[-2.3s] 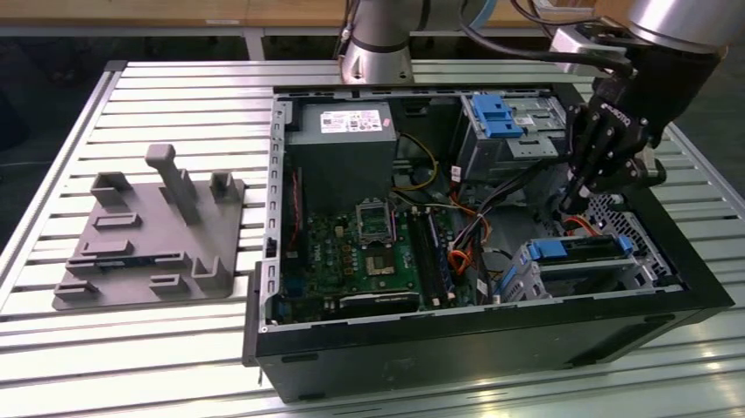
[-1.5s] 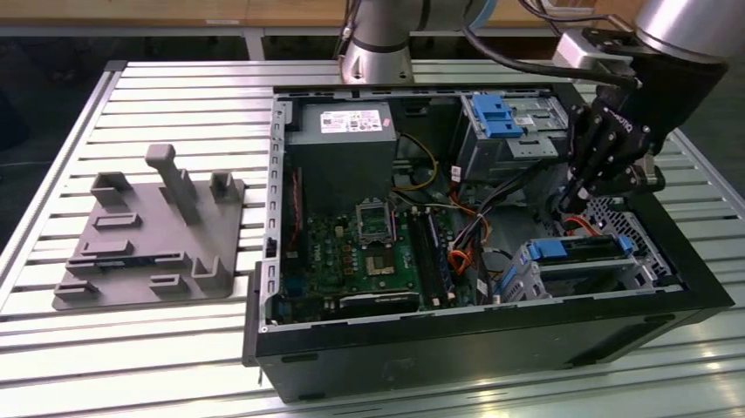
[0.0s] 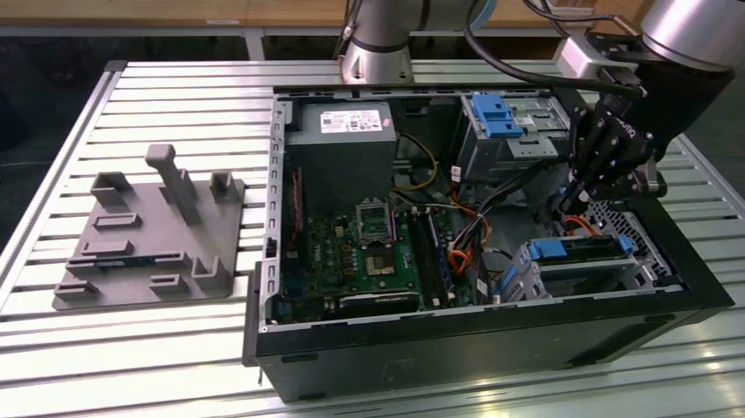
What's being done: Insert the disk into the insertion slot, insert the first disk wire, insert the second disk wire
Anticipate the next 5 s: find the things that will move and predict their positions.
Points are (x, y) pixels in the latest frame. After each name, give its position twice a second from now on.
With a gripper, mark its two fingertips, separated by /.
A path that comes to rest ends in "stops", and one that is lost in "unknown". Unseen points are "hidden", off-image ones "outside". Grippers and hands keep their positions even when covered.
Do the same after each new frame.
gripper: (568, 206)/(570, 210) (568, 207)/(570, 210) (569, 209)/(571, 212) (570, 209)/(571, 212) (570, 210)/(572, 213) (571, 210)/(573, 213) (571, 212)/(574, 215) (574, 217)/(576, 220) (576, 222)/(579, 225) (579, 226)/(581, 230) (579, 227)/(582, 230)

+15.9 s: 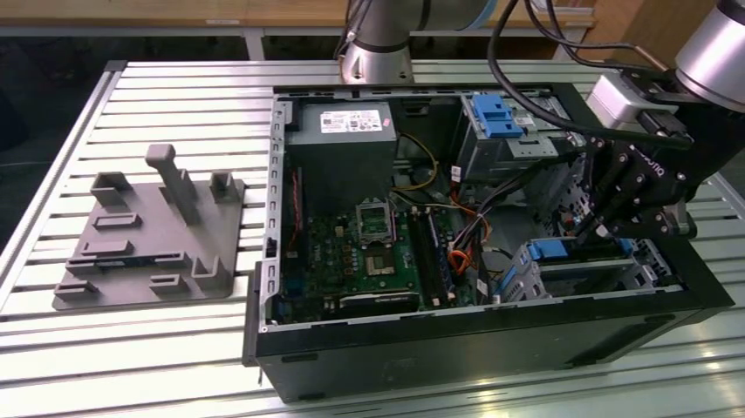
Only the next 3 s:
gripper: (583, 239)/(585, 242) (583, 240)/(585, 243) (581, 230)/(590, 244) (591, 210)/(607, 233) stops

